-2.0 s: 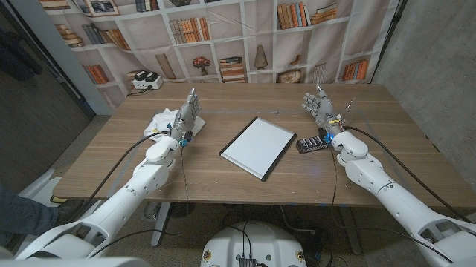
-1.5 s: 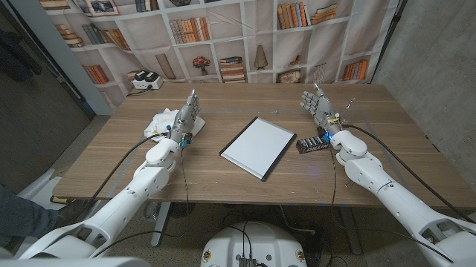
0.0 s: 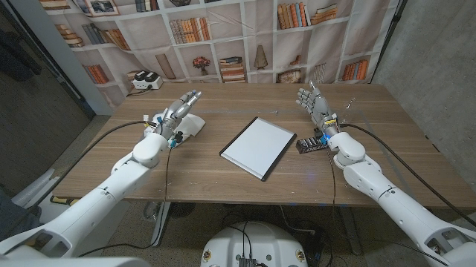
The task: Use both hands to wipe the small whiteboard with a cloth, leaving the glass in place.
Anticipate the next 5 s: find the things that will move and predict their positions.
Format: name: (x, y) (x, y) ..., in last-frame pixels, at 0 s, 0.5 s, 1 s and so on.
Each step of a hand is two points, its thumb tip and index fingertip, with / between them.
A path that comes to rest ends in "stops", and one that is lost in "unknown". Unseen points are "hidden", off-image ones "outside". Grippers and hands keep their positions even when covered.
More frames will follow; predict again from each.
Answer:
left robot hand: (201, 93)/(195, 90) (197, 96)/(187, 88) (196, 98)/(180, 86) (195, 103)/(179, 87) (193, 107)/(177, 91) (192, 112)/(177, 95) (187, 115)/(174, 100) (182, 120)/(170, 105) (178, 124)/(167, 110) (173, 128)/(165, 113) (175, 133)/(168, 117)
right robot hand: (310, 82)/(300, 90) (309, 84)/(298, 91) (309, 84)/(298, 90) (307, 84)/(296, 91) (305, 85)/(295, 92) (304, 85)/(294, 93) stops

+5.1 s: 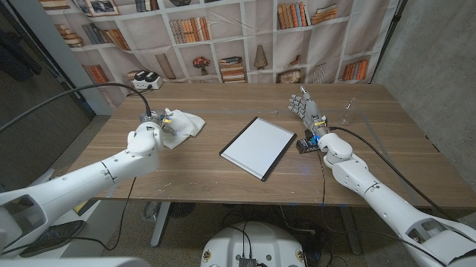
white cloth: (176, 127) (179, 125) (182, 123) (185, 123) (190, 122) (196, 115) (202, 109) (210, 107) (215, 107) (219, 108) (222, 109)
left robot hand: (176, 133)/(168, 118) (177, 132)/(172, 118) (178, 128)/(176, 116) (178, 126)/(178, 115) (180, 126)/(180, 115) (184, 118)/(185, 109) (188, 112)/(190, 103) (196, 108)/(198, 99) (201, 108)/(204, 98) (205, 110)/(208, 99) (207, 111)/(210, 100)
right robot hand: (301, 87)/(292, 96) (301, 87)/(292, 97) (301, 88)/(293, 97) (302, 88)/(293, 97) (301, 87)/(292, 95) (302, 87)/(293, 94) (301, 88)/(294, 93) (294, 94)/(293, 96) (284, 101)/(286, 100) (278, 112)/(280, 105) (281, 123)/(278, 110)

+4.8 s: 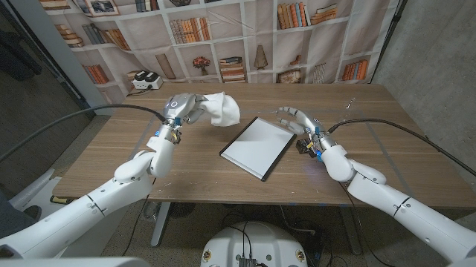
white cloth: (221, 109) (223, 110) (226, 110) (233, 115) (238, 120) (241, 124) (244, 131) (247, 140) (250, 144) (252, 143) (254, 143)
left robot hand: (206, 111)/(209, 100) (208, 111)/(211, 101) (210, 112)/(214, 101) (218, 115)/(223, 105) (223, 118)/(228, 109) (227, 122)/(232, 112) (230, 127)/(236, 117) (234, 136)/(240, 127) (237, 140)/(244, 132) (239, 140)/(245, 132) (242, 141)/(247, 133)
right robot hand: (280, 121)/(279, 109) (282, 126)/(275, 112) (281, 130)/(271, 117) (281, 135)/(268, 123) (279, 138)/(267, 128) (278, 142)/(265, 132) stops

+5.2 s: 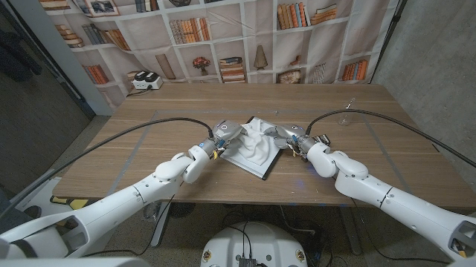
white cloth: (254, 142) (252, 148) (251, 153) (251, 147) (254, 140) (254, 141) (251, 151) (249, 155) (251, 149) (252, 142) (252, 141)
left robot hand: (242, 141)/(248, 133) (241, 148)/(247, 139) (239, 153)/(245, 144) (239, 148)/(244, 140) (242, 141)/(247, 133) (243, 142)/(248, 134) (240, 152)/(247, 142) (238, 154)/(245, 145) (238, 148)/(245, 139) (239, 142)/(245, 133) (239, 141)/(245, 133)

